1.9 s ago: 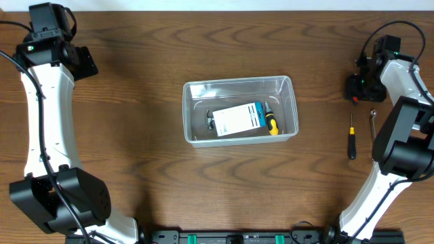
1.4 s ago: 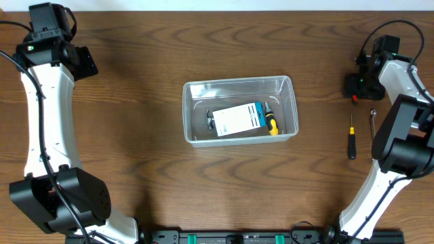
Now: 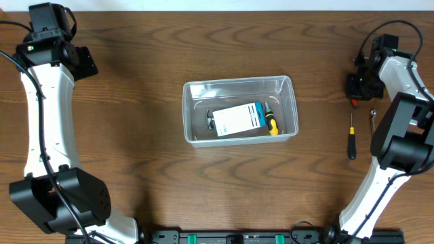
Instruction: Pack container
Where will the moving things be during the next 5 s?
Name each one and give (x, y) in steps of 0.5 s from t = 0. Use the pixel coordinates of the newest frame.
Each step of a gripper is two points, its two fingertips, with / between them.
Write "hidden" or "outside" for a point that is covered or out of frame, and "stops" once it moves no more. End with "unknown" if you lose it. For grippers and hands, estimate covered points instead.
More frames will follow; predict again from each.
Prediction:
red-handled pliers: (357, 91) (356, 68) (321, 54) (293, 55) (273, 68) (267, 87) (266, 102) (264, 113) (269, 114) stops
robot's right gripper: (352, 97)/(353, 98) (353, 67)/(355, 67) (315, 51)/(317, 51) (281, 61)/(282, 61) (259, 69)/(261, 69) (257, 95)/(259, 95) (253, 110)/(254, 110) (252, 115)/(259, 114) (250, 104)/(265, 101) (306, 68)/(330, 69) (346, 56)/(375, 57)

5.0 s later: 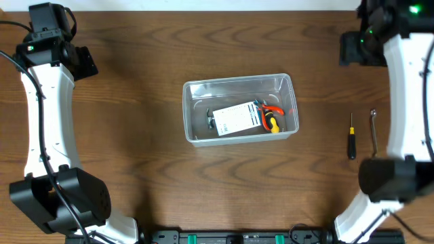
slim black and yellow screwdriver: (351, 137) (351, 137) (351, 137) (351, 137) (351, 137) (351, 135) (352, 126) (353, 118) (325, 88) (281, 86) (262, 105)
robot's right gripper: (346, 56)/(375, 57) (348, 115)/(374, 120) (347, 127)/(371, 133) (339, 138)/(363, 144) (337, 141)/(360, 146) (340, 142)/(352, 145) (345, 143)/(349, 144) (347, 135)/(351, 136) (323, 88)/(328, 88) (272, 95)/(276, 94) (259, 111)/(263, 110)

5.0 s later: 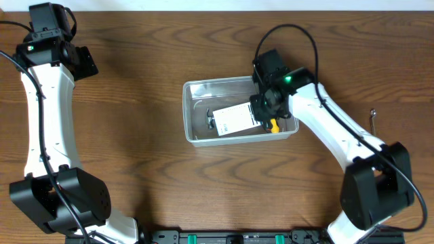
slim black and yellow screwdriver: (262, 106) (259, 110) (257, 114) stops
robot's right gripper: (260, 113)/(263, 112) (252, 116)/(268, 113) (258, 112)/(276, 109) (329, 96)/(351, 99) (350, 131)/(373, 134) (363, 125)/(390, 129) (362, 122)/(386, 124) (355, 126)/(379, 128) (360, 124)/(375, 126) (364, 126)/(370, 127) (358, 130)/(370, 132)

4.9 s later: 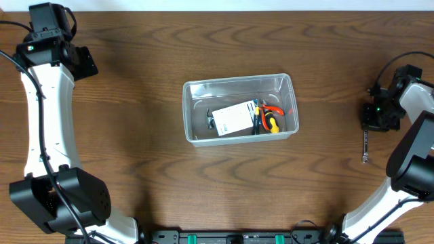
silver wrench: (366, 137) (366, 138) (366, 138) (365, 137) (363, 115) (330, 83) (279, 75) (251, 86) (247, 102) (245, 117) (245, 121)
robot's right gripper: (364, 128)/(367, 129) (357, 132)/(370, 135) (362, 135)/(368, 136) (364, 135)/(365, 135) (362, 114)/(363, 115) (326, 75)/(327, 75) (267, 78)/(268, 77) (246, 90)/(246, 89) (243, 103)/(243, 102) (240, 123)/(243, 94) (233, 97)/(247, 68)

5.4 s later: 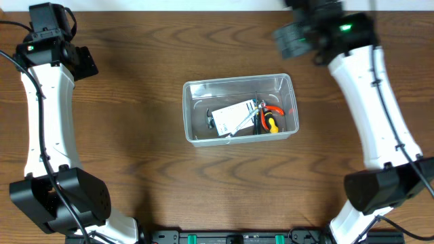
robot's right gripper: (287, 38)/(325, 23) (325, 31)/(366, 27) (325, 31)/(365, 27) (340, 20)/(389, 16) (408, 65)/outside (357, 121)/(397, 132) (336, 128)/(373, 133) (327, 134)/(365, 136) (319, 136)/(357, 134) stops

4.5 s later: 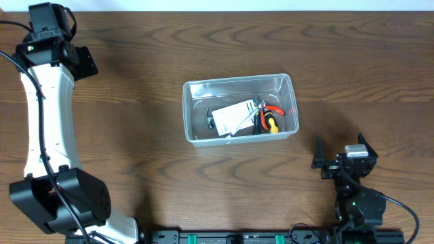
robot's left gripper: (43, 77)/(81, 67) (43, 77)/(81, 67) (42, 77)/(81, 66) outside/(36, 26) (28, 121)/(68, 95) (80, 148)/(113, 130) (92, 153)/(120, 136) (99, 155)/(126, 139) (97, 153)/(130, 141) (96, 150)/(133, 143) (96, 150)/(133, 143)

